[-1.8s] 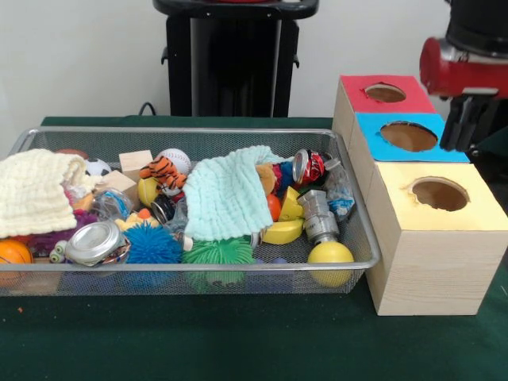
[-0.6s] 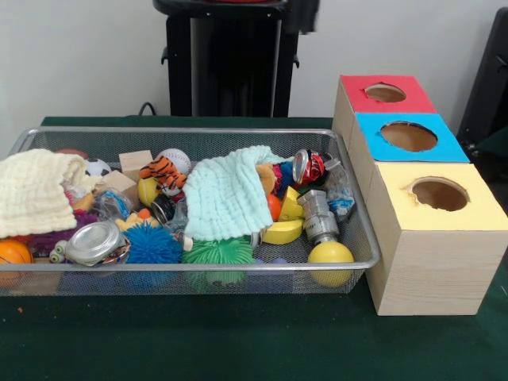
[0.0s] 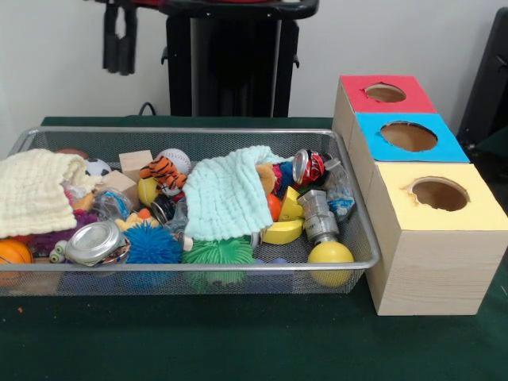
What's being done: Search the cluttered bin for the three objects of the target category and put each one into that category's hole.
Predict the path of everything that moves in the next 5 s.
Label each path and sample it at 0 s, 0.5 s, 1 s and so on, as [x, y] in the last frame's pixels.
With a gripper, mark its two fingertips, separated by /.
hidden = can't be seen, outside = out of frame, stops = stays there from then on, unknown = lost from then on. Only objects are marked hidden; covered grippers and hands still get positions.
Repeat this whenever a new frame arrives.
gripper: [122, 67]/[122, 67] [60, 98]/[60, 98] [62, 143]/[62, 143] [87, 180]/[77, 180] [99, 187]/[64, 189] [100, 193]/[64, 195] [83, 193]/[45, 196] [48, 192]/[8, 193] [30, 197]/outside [38, 209]/[2, 210] [32, 210]/outside

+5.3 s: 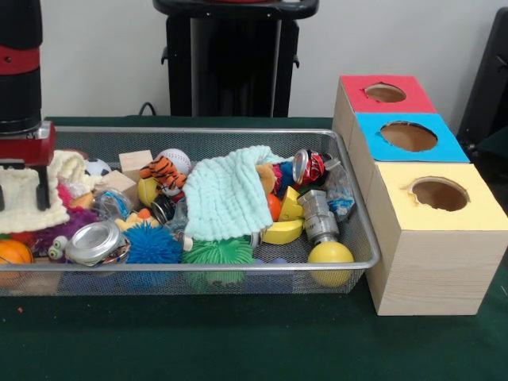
cream cloth: [34, 190] [42, 196] [48, 199] [49, 200] [77, 193] [147, 179] [190, 175] [186, 181] [176, 183] stops
multicolored spiky caterpillar toy: [25, 222] [36, 223] [46, 223] [48, 222] [85, 217] [178, 207] [244, 200] [250, 202] [240, 204] [236, 211] [236, 211]
light blue cloth: [229, 194] [229, 194] [229, 194] [229, 194] [233, 194] [243, 194] [254, 195] [253, 196] [249, 197] stops
crumpled colorful paper: hidden hidden hidden hidden hidden [74, 189] [64, 195] [36, 212] [24, 216] stops
gripper: [33, 211]/outside [55, 214]/[22, 216] [68, 224]/[68, 224] [68, 228]/[68, 228] [75, 210]/[75, 210] [178, 171]/[178, 171] [271, 171]/[271, 171] [268, 185]/[268, 185] [243, 202]/[231, 204] [248, 206]/[221, 211] [247, 195]/[220, 201]

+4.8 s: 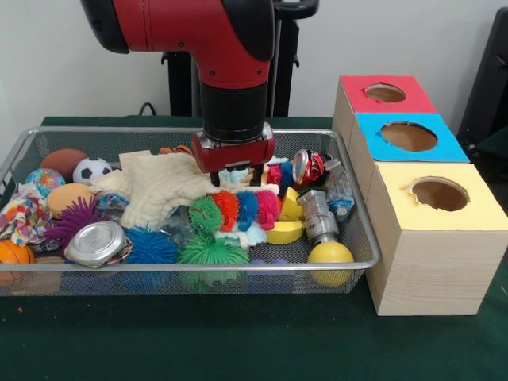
gripper: [248, 205]/[222, 211] [230, 159]/[201, 163] [173, 110]/[141, 111] [104, 116]/[68, 114] [69, 156]/[30, 154] [62, 205]/[23, 205] [51, 232]/[12, 235] [26, 234]/outside [5, 227]/outside outside [12, 228]/outside

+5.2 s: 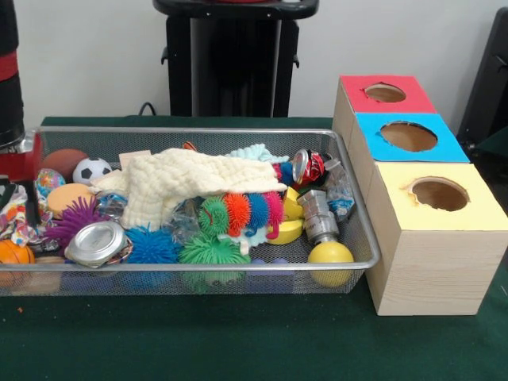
crumpled colorful paper: [24, 216] [24, 215] [23, 216] [17, 218] [21, 222] [29, 216] [37, 206] [33, 201] [35, 198] [37, 184] [43, 153]
gripper: [24, 227]/outside [37, 222]/[2, 225] [28, 231]/outside [19, 244]/outside [33, 247]/[1, 250] [48, 242]/[16, 245] [54, 226]/[22, 230] [41, 221]/[41, 221] [44, 220]/[44, 220] [43, 209]/[43, 209] [49, 176]/[49, 176]

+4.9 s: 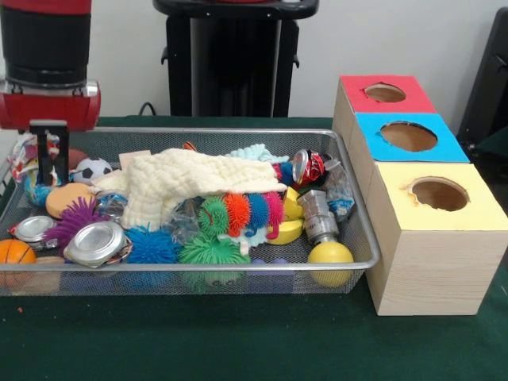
crumpled colorful paper: [40, 162] [55, 116] [143, 112] [239, 120] [354, 104] [432, 82] [467, 91] [474, 133] [465, 166] [454, 183] [448, 190]
gripper: [49, 188]/[49, 188] [68, 140]/[68, 140] [164, 132]/[164, 132] [270, 137]/[270, 137] [389, 116]/[389, 116] [474, 92]/[474, 92] outside outside [505, 173]/[505, 173] [487, 195]/[487, 195] [482, 212]/[482, 212]

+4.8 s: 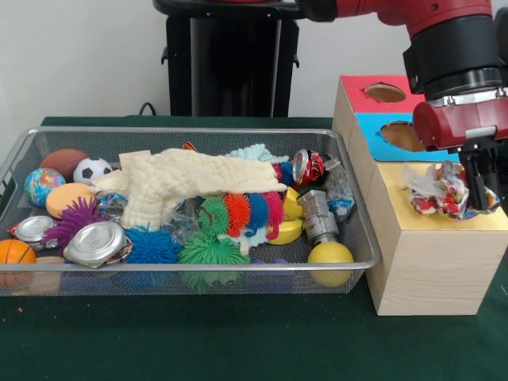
crumpled colorful paper: [450, 190] [446, 190] [449, 179] [450, 172] [449, 170] [469, 153] [499, 131] [504, 128] [498, 140] [489, 149] [479, 154]
gripper: [485, 207]/[485, 207] [476, 209]/[476, 209] [490, 190]/[490, 190] [486, 176]/[486, 176] [483, 174]/[483, 174] [500, 152]/[500, 152] outside outside outside outside outside

